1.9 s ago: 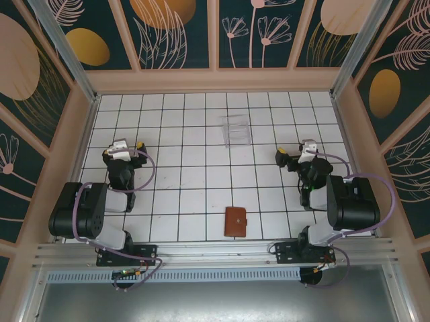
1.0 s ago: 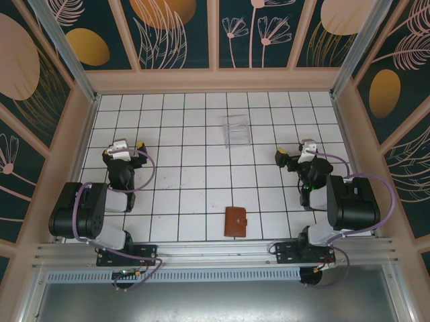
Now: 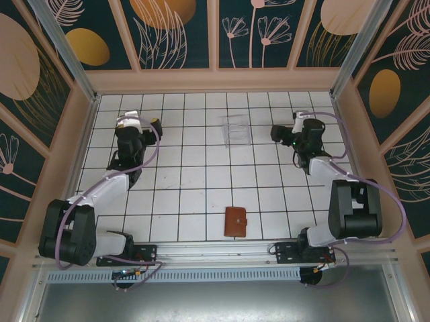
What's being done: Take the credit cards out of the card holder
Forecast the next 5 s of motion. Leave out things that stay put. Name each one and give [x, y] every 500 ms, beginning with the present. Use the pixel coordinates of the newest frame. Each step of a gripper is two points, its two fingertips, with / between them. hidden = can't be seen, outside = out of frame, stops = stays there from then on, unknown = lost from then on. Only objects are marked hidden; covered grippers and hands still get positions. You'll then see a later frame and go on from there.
clear plastic tray: [237, 131] [237, 131] [236, 131] [233, 134] [224, 141] stops
brown leather card holder: [235, 222] [235, 222] [235, 222] [235, 222] [235, 222] [235, 222] [235, 222] [235, 222] [235, 223] [232, 220] [221, 199]
robot's left gripper: [129, 124]/[153, 120] [167, 142]/[186, 139] [175, 156]/[195, 153] [173, 157]/[193, 154] [172, 157]/[192, 155] [171, 158]/[192, 156] [170, 156]/[191, 154] [165, 153]/[188, 151] [162, 151]/[185, 149] [161, 150]/[184, 148] [156, 156]/[179, 154]
robot's right gripper: [275, 127]/[293, 129] [254, 133]/[264, 134] [247, 132]/[253, 132] [245, 137]/[247, 137] [235, 146]/[237, 146] [231, 147]/[235, 148] [231, 145]/[245, 148] [226, 187]/[250, 191] [222, 217]/[247, 220] [224, 219]/[242, 221] [211, 192]/[228, 194]

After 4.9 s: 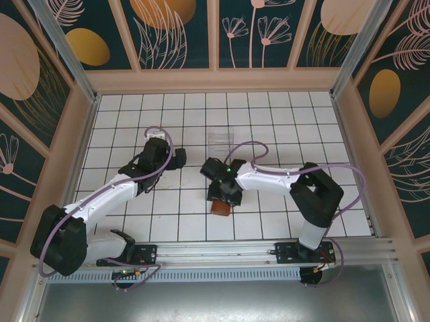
brown leather card holder: [222, 201] [218, 189] [215, 182] [215, 182] [215, 182] [215, 182] [215, 182] [215, 182] [214, 182] [210, 183] [209, 184]
robot's left gripper: [157, 154]/[180, 152] [155, 161]/[179, 159] [162, 163]/[184, 162] [178, 171]/[195, 168] [180, 171]/[193, 168] [179, 168]/[190, 165] [178, 167]/[189, 164] [178, 167]/[189, 164] [182, 168]/[192, 165] stops
robot's right gripper: [215, 199]/[232, 201] [208, 182]/[225, 183] [206, 180]/[227, 180] [209, 177]/[224, 172] [217, 178]/[224, 167] [222, 182]/[225, 170] [222, 182]/[224, 172] [219, 184]/[219, 176] [217, 186]/[217, 180] [214, 182]/[214, 181] [212, 185]/[214, 179]

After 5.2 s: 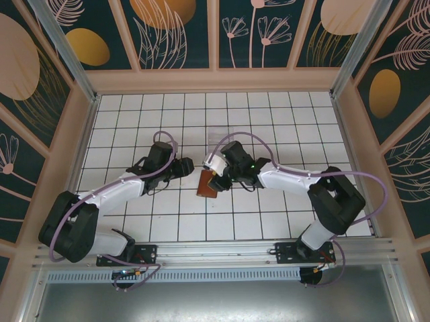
brown leather card holder: [208, 184] [208, 184] [208, 184] [208, 184] [206, 183] [203, 182] [201, 181] [200, 181] [200, 181] [207, 181] [204, 181]
robot's left gripper: [181, 168]/[191, 165] [170, 162]/[182, 159] [166, 162]/[178, 159] [167, 163]/[179, 160] [177, 164]/[189, 162] [185, 170]/[196, 168] [186, 173]/[200, 171] [187, 176]/[199, 174] [181, 175]/[191, 174] stops
robot's right gripper: [210, 183]/[214, 174] [204, 173]/[215, 171] [208, 182]/[222, 182] [217, 183]/[223, 183] [219, 180]/[219, 180] [211, 175]/[211, 175] [209, 173]/[209, 173] [209, 173]/[209, 173] [217, 174]/[218, 174] [212, 168]/[212, 168] [206, 167]/[206, 167]

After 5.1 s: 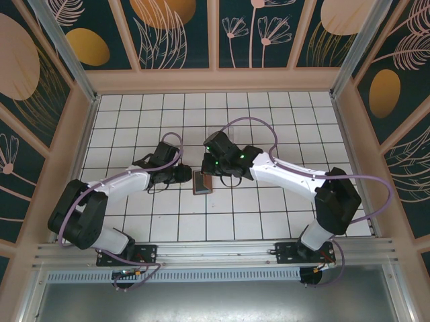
brown leather card holder: [203, 181] [204, 181] [209, 183] [217, 185] stops
black credit card: [201, 182] [202, 182] [206, 183] [210, 183] stops
robot's left gripper: [183, 175]/[190, 175] [189, 179]/[196, 178] [195, 180]/[201, 179] [198, 181]/[203, 180] [198, 183]/[204, 182] [198, 176]/[204, 175] [204, 179]/[210, 178] stops
robot's right gripper: [206, 167]/[206, 167] [222, 176]/[222, 176] [237, 183]/[237, 183] [246, 189]/[247, 189] [247, 188]/[251, 188] [234, 167]/[242, 168] [224, 179]/[230, 181] [228, 183]/[234, 184] [224, 179]/[229, 181] [218, 180]/[224, 182] [215, 178]/[220, 179]

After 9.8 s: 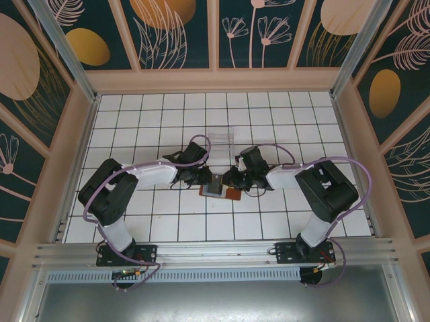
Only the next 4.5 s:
black credit card: [216, 184] [215, 184] [215, 184] [216, 184] [217, 184] [217, 184] [217, 183] [220, 181] [226, 176] [231, 172]
robot's right gripper: [222, 182]/[225, 183] [222, 182]/[223, 182] [222, 181]/[222, 182] [225, 182]/[225, 182] [228, 181]/[229, 182] [225, 176]/[227, 177] [223, 175]/[225, 176] [224, 175]/[224, 175] [232, 175]/[232, 176] [239, 168]/[239, 169]

